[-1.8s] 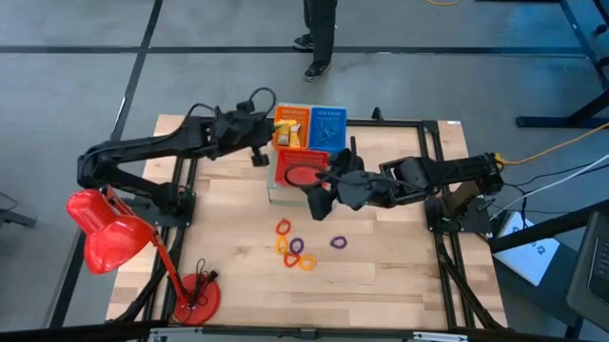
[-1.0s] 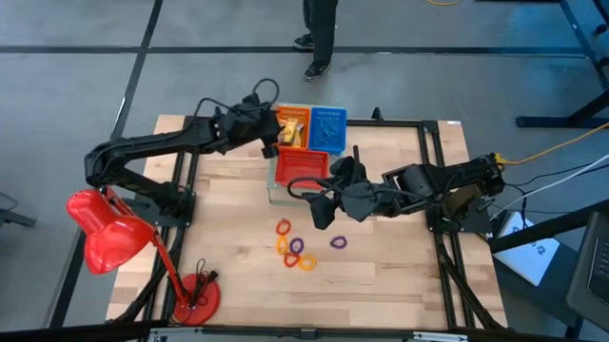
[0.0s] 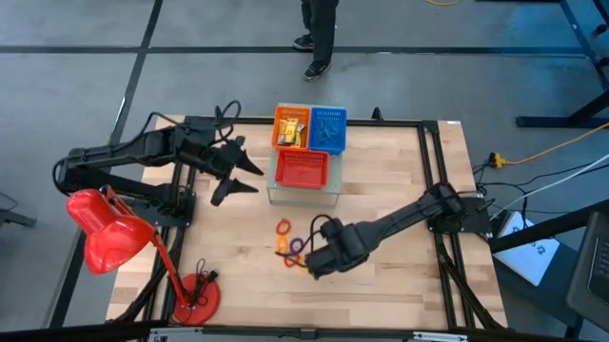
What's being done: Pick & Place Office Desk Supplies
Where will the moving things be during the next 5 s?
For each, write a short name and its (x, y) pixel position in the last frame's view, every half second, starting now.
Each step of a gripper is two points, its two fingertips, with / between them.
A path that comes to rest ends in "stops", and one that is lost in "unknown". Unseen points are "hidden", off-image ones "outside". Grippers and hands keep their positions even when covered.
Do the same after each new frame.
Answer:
purple coil hair tie: hidden hidden hidden hidden hidden hidden (287, 216) (282, 197) (280, 194) (280, 192) (279, 188)
robot's left gripper: (262, 174)/(258, 189) (262, 188)/(256, 204) (263, 193)/(257, 208) (270, 196)/(266, 210) (276, 197)/(272, 210) (261, 196)/(256, 210) (266, 195)/(258, 211) (271, 198)/(263, 216) (279, 191)/(274, 209) (284, 190)/(283, 201) (281, 197)/(281, 197)
robot's right gripper: (332, 255)/(346, 248) (328, 252)/(339, 243) (327, 257)/(338, 248) (326, 255)/(335, 246) (327, 252)/(332, 248) (305, 243)/(305, 243) (279, 223)/(279, 222) (276, 196)/(276, 196) (275, 192)/(275, 192) stops

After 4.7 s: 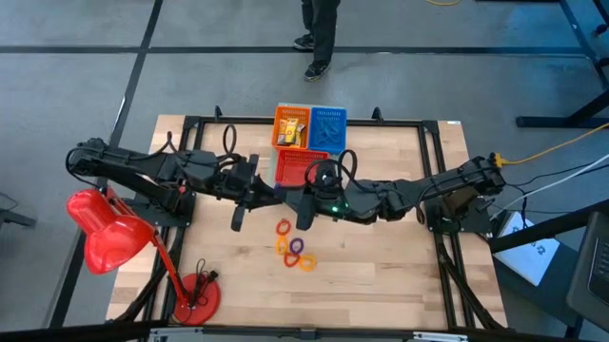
purple coil hair tie: (280, 192) (278, 185) (277, 179) (295, 162) (299, 167) (301, 172) stops
robot's left gripper: (283, 196)/(283, 198) (280, 195)/(280, 195) (278, 185)/(278, 185) (294, 167)/(294, 167) (297, 160)/(297, 161) (299, 157)/(299, 165) (279, 143)/(277, 154) (259, 180)/(256, 188) (247, 184)/(245, 193) (245, 192)/(243, 200) (245, 198)/(244, 207)
robot's right gripper: (273, 191)/(275, 189) (271, 202)/(278, 193) (281, 227)/(288, 219) (303, 237)/(314, 233) (316, 244)/(327, 241) (319, 243)/(330, 240) (320, 244)/(332, 241) (315, 248)/(328, 242) (296, 238)/(311, 232) (293, 239)/(307, 235) (292, 231)/(306, 226)

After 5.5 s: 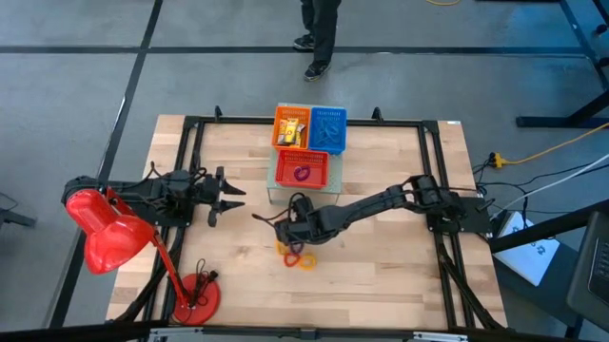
red coil hair tie: hidden hidden hidden hidden (278, 246) hidden hidden hidden (313, 177) stops
orange coil hair tie: (282, 245) (281, 245) (280, 246) (277, 260) (272, 284) (271, 289) (271, 289) (271, 289) (271, 289) hidden hidden
robot's right gripper: (288, 223)/(302, 219) (286, 227)/(297, 223) (287, 230)/(293, 229) (287, 236)/(287, 236) (283, 248)/(283, 248) (299, 192)/(299, 192) (304, 166)/(304, 166) (306, 168)/(314, 165) (287, 197)/(302, 186) (267, 269)/(276, 258) (268, 293)/(279, 282)

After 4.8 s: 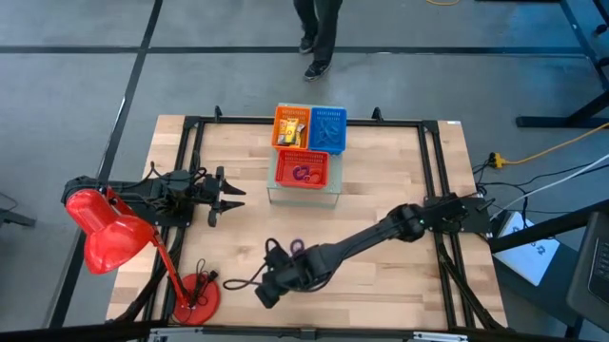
orange coil hair tie: hidden hidden (269, 287) (268, 283) (267, 279) (269, 205) hidden hidden hidden hidden hidden
robot's right gripper: (268, 285)/(279, 275) (270, 290)/(281, 279) (271, 295)/(280, 286) (275, 286)/(276, 285) (271, 272)/(271, 272) (273, 210)/(273, 210) (299, 163)/(299, 163) (306, 166)/(306, 166) (305, 163)/(310, 161) (302, 164)/(314, 157) (309, 157)/(322, 152)

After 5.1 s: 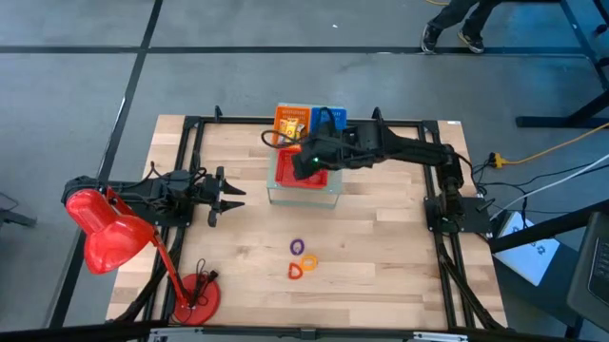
purple coil hair tie: (297, 247) (297, 247) (297, 247) (297, 247) (297, 247) (297, 247) hidden hidden hidden hidden (297, 157)
robot's right gripper: (309, 158)/(322, 154) (306, 157)/(319, 152) (309, 152)/(313, 151) (307, 154)/(308, 154) (300, 178)/(308, 173) (287, 243)/(299, 236) (297, 243)/(308, 236) (300, 245)/(309, 238) (298, 241)/(299, 241) (295, 201)/(295, 201) (300, 159)/(300, 159)

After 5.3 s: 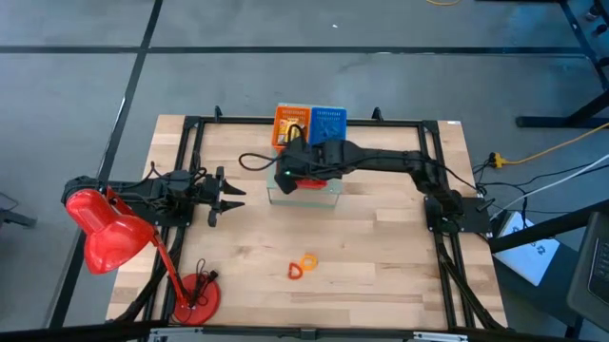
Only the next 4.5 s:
orange coil hair tie: (308, 261) (308, 261) (308, 261) (308, 261) hidden hidden hidden hidden (299, 193) hidden
robot's right gripper: (298, 165)/(299, 165) (293, 168)/(304, 161) (292, 192)/(302, 185) (298, 249)/(309, 241) (304, 263)/(315, 254) (309, 259)/(319, 250) (309, 261)/(317, 253) (308, 255)/(308, 254) (306, 194)/(306, 193) (305, 166)/(305, 165)

